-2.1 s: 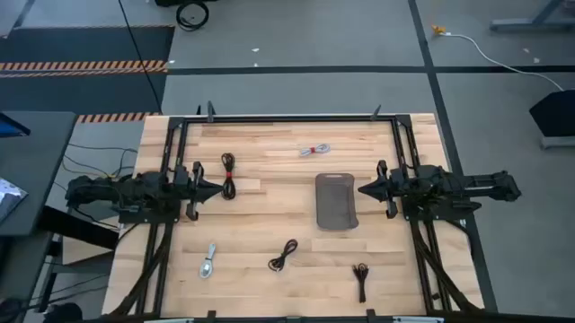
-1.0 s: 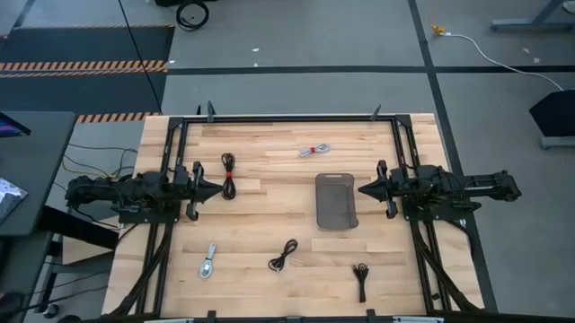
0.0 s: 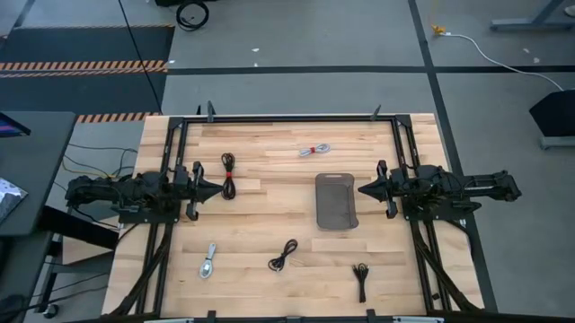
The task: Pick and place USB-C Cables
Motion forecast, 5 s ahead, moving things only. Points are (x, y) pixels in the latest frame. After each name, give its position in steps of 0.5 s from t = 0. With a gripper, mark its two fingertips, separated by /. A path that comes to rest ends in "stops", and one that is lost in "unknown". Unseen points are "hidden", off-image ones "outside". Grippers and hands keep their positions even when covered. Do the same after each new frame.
robot's left gripper: (224, 188)/(224, 189) (224, 188)/(224, 189) (224, 188)/(224, 189) (223, 187)/(223, 188) (222, 185)/(222, 186) (219, 182)/(219, 183) (208, 148)/(210, 154) (237, 136)/(241, 145) (239, 138)/(243, 146) (242, 142)/(246, 151) (244, 140)/(248, 149)
robot's right gripper: (358, 189)/(358, 188) (358, 189)/(358, 188) (358, 189)/(358, 188) (358, 187)/(358, 186) (363, 180)/(363, 179) (386, 160)/(385, 159) (371, 130)/(377, 119) (317, 136)/(321, 122) (316, 156)/(317, 144) (314, 151)/(316, 140) (311, 151)/(312, 140)

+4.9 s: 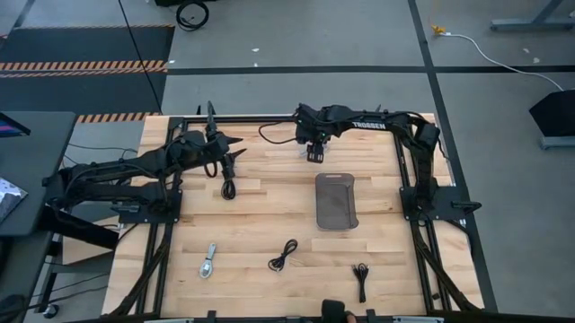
grey cable with red tie: (314, 150) (314, 150) (314, 150) (316, 145) (317, 151) (320, 177) (328, 206) (330, 212) (328, 212) (323, 210) (323, 209)
robot's right gripper: (310, 150)/(312, 139) (312, 156)/(313, 145) (312, 154)/(313, 148) (315, 147)/(315, 145) (313, 146)/(314, 144) (311, 177)/(313, 176) (328, 210)/(331, 209) (324, 209)/(326, 208) (325, 207)/(333, 205) (323, 211)/(335, 206) (325, 251)/(338, 247)

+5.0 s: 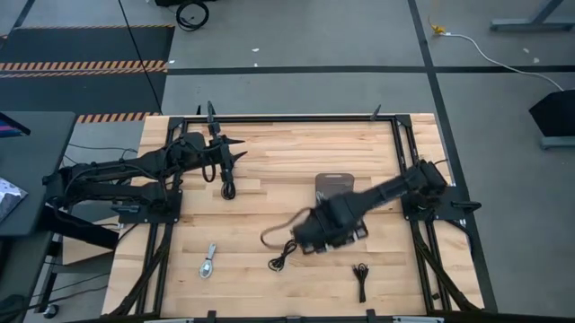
slim black cable bundle: (361, 282) (361, 282) hidden hidden hidden hidden hidden (329, 197) (337, 200) (341, 204) (336, 209)
robot's right gripper: (325, 251)/(338, 247) (350, 301)/(365, 299) (359, 292)/(373, 290) (359, 290)/(372, 288) (358, 289)/(368, 288) (359, 286)/(361, 285) (332, 239)/(334, 238) (322, 207)/(324, 206) (339, 205)/(341, 205) (339, 207)/(345, 206) (329, 201)/(337, 198)

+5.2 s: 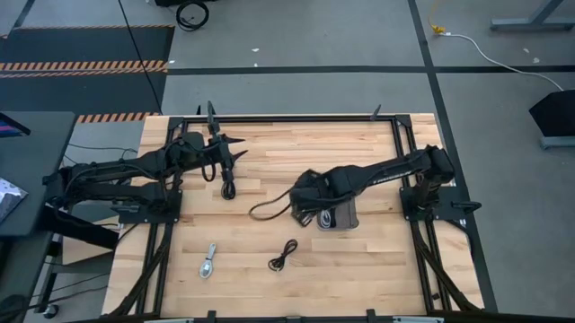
robot's left gripper: (246, 140)/(248, 150) (246, 162)/(247, 172) (241, 179)/(242, 188) (237, 184)/(238, 193) (238, 185)/(239, 194) (238, 184)/(239, 193) (238, 180)/(239, 189) (245, 175)/(246, 185) (250, 166)/(251, 176) (253, 156)/(256, 166) (250, 153)/(253, 163)
robot's right gripper: (306, 206)/(312, 200) (288, 245)/(287, 236) (283, 261)/(278, 254) (286, 261)/(282, 254) (291, 256)/(287, 249) (283, 249)/(283, 248) (285, 224)/(285, 223) (317, 208)/(317, 208) (314, 202)/(315, 202) (325, 210)/(326, 210) (332, 209)/(337, 209)

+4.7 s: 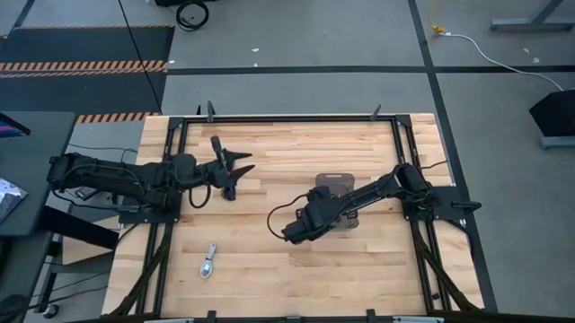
black cable with red tie: (228, 176) (228, 176) (228, 176) (228, 176) (228, 176) (228, 176) (228, 176) (232, 175) (243, 174) (253, 172) (270, 182)
robot's left gripper: (252, 154)/(255, 164) (250, 155)/(252, 164) (249, 163)/(251, 173) (244, 174)/(247, 184) (223, 158)/(230, 163) (225, 168)/(230, 171) (221, 169)/(230, 173) (225, 170)/(235, 175) (233, 173)/(236, 175) (251, 174)/(252, 177) (272, 186)/(272, 190)
robot's right gripper: (328, 209)/(329, 209) (330, 208)/(339, 207) (312, 200)/(322, 195) (289, 196)/(296, 187) (277, 190)/(281, 179) (275, 190)/(278, 180) (273, 192)/(276, 181) (272, 192)/(275, 181) (273, 192)/(276, 182) (293, 199)/(295, 188) (308, 224)/(313, 213)

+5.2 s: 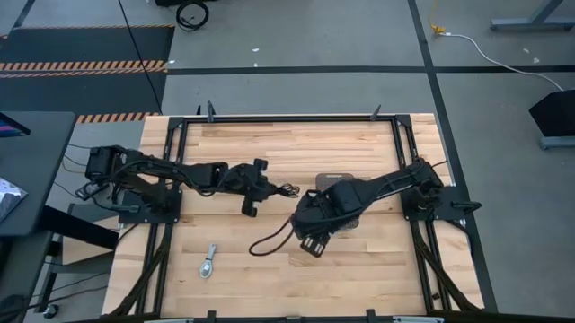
black cable with red tie: (279, 188) (292, 196) (304, 203) (315, 209) (330, 207) (336, 204) (334, 206) stops
robot's left gripper: (277, 188)/(277, 192) (292, 193)/(290, 197) (308, 194)/(307, 196) (320, 202)/(318, 204) (335, 199)/(333, 200) (337, 196)/(335, 198) (336, 198)/(333, 200) (337, 196)/(332, 200) (337, 190)/(330, 196) (328, 181)/(324, 186) (298, 184)/(298, 192)
robot's right gripper: (316, 234)/(321, 224) (323, 251)/(330, 241) (332, 273)/(341, 265) (327, 274)/(336, 266) (324, 275)/(333, 267) (324, 274)/(332, 264) (323, 272)/(331, 263) (322, 271)/(330, 262) (321, 270)/(330, 261) (321, 269)/(328, 259) (321, 268)/(326, 256)

